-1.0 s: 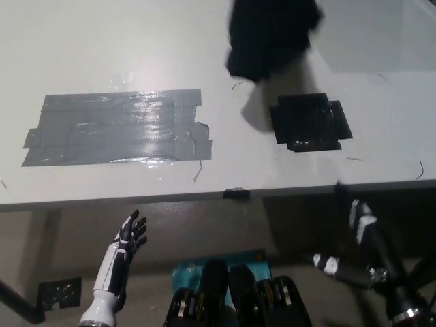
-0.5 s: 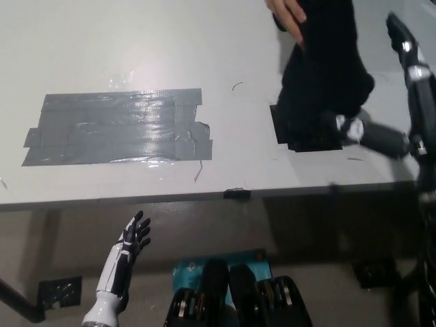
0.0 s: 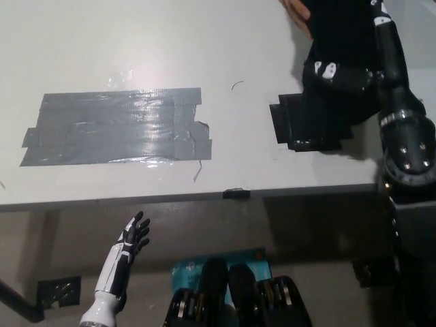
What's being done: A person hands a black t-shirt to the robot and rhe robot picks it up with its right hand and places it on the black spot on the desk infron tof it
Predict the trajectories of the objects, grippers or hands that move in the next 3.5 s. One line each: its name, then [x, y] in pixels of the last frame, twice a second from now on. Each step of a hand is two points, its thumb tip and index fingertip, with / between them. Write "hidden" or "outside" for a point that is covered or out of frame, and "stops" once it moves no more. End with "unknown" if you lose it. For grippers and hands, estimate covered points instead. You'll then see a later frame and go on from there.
black t-shirt: [342, 56] [326, 52] [344, 38] [341, 47] [279, 113] [273, 122] [271, 128] [268, 129]
left robot hand: [134, 225]/[141, 213] [138, 225]/[145, 211] [143, 221]/[148, 207] [145, 219]/[149, 206] [146, 220]/[151, 207] [146, 223]/[151, 208] [146, 225]/[151, 209] [146, 226]/[151, 211]
human hand: [300, 26]/[311, 38] [307, 38]/[321, 42] outside outside outside outside outside outside

